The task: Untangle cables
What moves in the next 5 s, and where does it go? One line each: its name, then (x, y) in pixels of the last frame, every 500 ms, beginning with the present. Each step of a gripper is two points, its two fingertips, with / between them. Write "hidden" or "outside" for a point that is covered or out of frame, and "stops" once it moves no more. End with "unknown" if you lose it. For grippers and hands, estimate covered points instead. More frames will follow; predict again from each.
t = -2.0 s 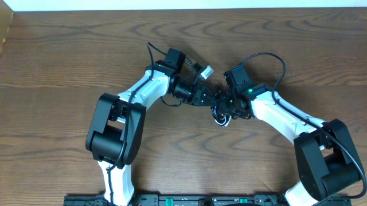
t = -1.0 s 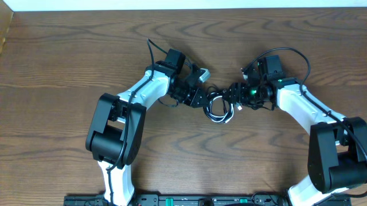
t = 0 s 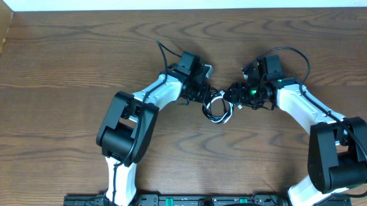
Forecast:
black cable: (216, 105) (210, 101) (208, 102) (204, 101) (201, 100) (200, 100) (207, 94) (205, 96) stops
white cable: (220, 108) (214, 106) (211, 107) (207, 104) (204, 102) (202, 102) (210, 97) (211, 100) stops
robot's left gripper: (209, 96)/(209, 96) (208, 88)/(209, 88) (207, 89)/(208, 90) (201, 84)/(202, 84) (197, 83)/(198, 83) (199, 81)/(200, 81) (200, 76)/(201, 76) (171, 86)/(175, 85) (179, 81)/(189, 79) (168, 84)/(177, 81) (180, 88)/(187, 86)
robot's right gripper: (225, 97)/(238, 100) (227, 106)/(241, 107) (219, 102)/(236, 102) (218, 95)/(235, 94) (217, 96)/(234, 94) (209, 105)/(226, 98) (219, 98)/(240, 92) (221, 97)/(244, 91) (220, 107)/(237, 100) (214, 103)/(229, 98) (216, 97)/(229, 94)

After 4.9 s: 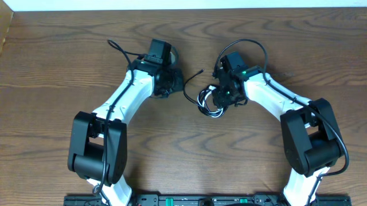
black cable: (206, 97) (206, 97) (208, 94) (208, 92) (207, 95) (212, 98) (213, 102) (212, 106) (212, 106) (211, 102) (207, 100)
robot's left gripper: (177, 87)/(185, 85) (180, 88)/(187, 86) (179, 90)/(185, 89) (161, 87)/(166, 85) (164, 92)/(169, 89) (173, 95)/(180, 90) (185, 89)/(194, 86) (187, 92)/(200, 91) (179, 95)/(192, 94) (175, 85)/(191, 82) (175, 80)/(189, 76)
robot's right gripper: (214, 102)/(227, 98) (220, 95)/(229, 93) (226, 96)/(226, 96) (224, 93)/(224, 93) (223, 89)/(223, 89) (224, 89)/(224, 89) (229, 96)/(229, 96) (229, 102)/(237, 102) (228, 108)/(231, 107) (227, 102)/(227, 102) (224, 92)/(224, 92)

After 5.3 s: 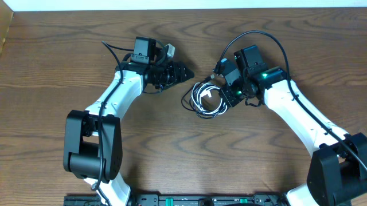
black cable: (204, 100) (201, 102) (204, 103) (210, 103) (218, 106) (219, 107) (218, 111) (218, 113) (218, 115) (215, 117) (207, 118)
white cable: (208, 98) (206, 100) (209, 100) (215, 100) (223, 102) (224, 105) (222, 108) (222, 110) (222, 112) (220, 114) (212, 116)
robot's left gripper: (181, 79)/(194, 75) (185, 84)/(197, 79) (197, 90)/(199, 90) (191, 90)/(192, 90) (180, 97)/(181, 97) (177, 99)/(185, 98) (189, 91)/(198, 90) (195, 95)/(213, 102) (196, 95)/(213, 103) (192, 100)/(209, 106) (180, 104)/(198, 111)
robot's right gripper: (221, 94)/(221, 94) (218, 96)/(218, 96) (218, 97)/(218, 97) (226, 95)/(226, 95) (235, 99)/(235, 99) (233, 99)/(233, 99) (234, 104)/(234, 104) (232, 107)/(232, 107) (231, 108)/(231, 108) (230, 107)/(230, 107) (221, 108)/(221, 108)

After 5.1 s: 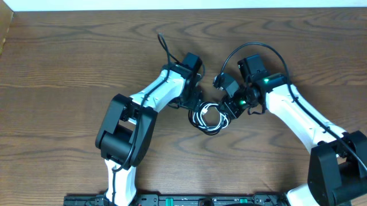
black cable: (205, 118) (203, 120) (204, 121) (204, 119) (202, 118) (199, 120) (197, 121) (197, 121) (196, 120) (193, 118) (191, 117)
white cable: (210, 116) (209, 119) (210, 119) (208, 117) (206, 116) (203, 117) (200, 118) (200, 118) (199, 118) (196, 117) (193, 116)
robot's left gripper: (177, 101)/(196, 108) (178, 103)/(197, 110) (178, 103)/(196, 113) (165, 98)/(185, 103) (164, 98)/(184, 102) (162, 101)/(182, 105) (161, 105)/(181, 106) stops
robot's right gripper: (218, 109)/(218, 109) (216, 112)/(216, 112) (216, 112)/(216, 112) (218, 109)/(218, 109) (221, 107)/(227, 105) (215, 112)/(226, 108) (206, 108)/(208, 107) (197, 106)/(199, 106) (199, 113)/(203, 114) (191, 112)/(196, 113) (189, 109)/(193, 110)

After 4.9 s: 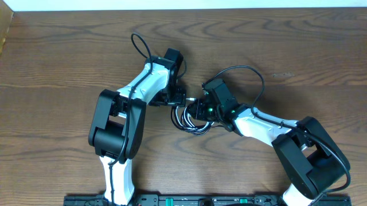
black cable: (191, 117) (189, 117) (188, 116) (188, 116) (189, 116) (189, 116) (192, 115) (212, 112) (211, 114) (211, 114) (212, 111)
white cable: (194, 116) (192, 115) (191, 114) (191, 114) (192, 114) (192, 114) (195, 112) (215, 109) stops
robot's left gripper: (161, 105)/(181, 106) (161, 105)/(181, 106) (161, 105)/(181, 106) (161, 105)/(181, 106) (162, 105)/(178, 106) (165, 113)/(177, 113) (170, 113)/(179, 113) (187, 105)/(193, 105) (182, 96)/(189, 95) (177, 103)/(186, 101) (173, 113)/(184, 112)
robot's right gripper: (188, 110)/(192, 111) (187, 107)/(189, 107) (192, 115)/(192, 115) (186, 102)/(186, 102) (195, 97)/(205, 98) (194, 108)/(208, 98) (205, 108)/(215, 100) (232, 109)/(240, 106) (230, 116)/(240, 114) (218, 106)/(233, 99) (226, 106)/(227, 106)

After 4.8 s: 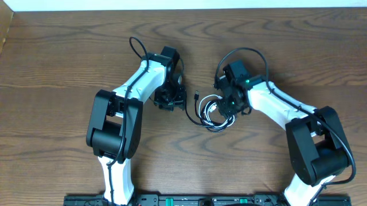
black cable: (211, 114) (214, 106) (210, 92) (205, 96) stops
white cable: (216, 112) (219, 107) (214, 89) (209, 93) stops
robot's left gripper: (174, 110)/(184, 109) (176, 102)/(187, 102) (175, 92)/(191, 89) (177, 90)/(194, 80) (178, 97)/(192, 85) (185, 100)/(195, 92) (181, 114)/(192, 106) (182, 111)/(193, 103) (185, 111)/(189, 107) (185, 112)/(191, 106) (193, 99)/(193, 98)
robot's right gripper: (221, 112)/(232, 105) (229, 105)/(229, 105) (226, 85)/(226, 85) (222, 88)/(222, 88) stops

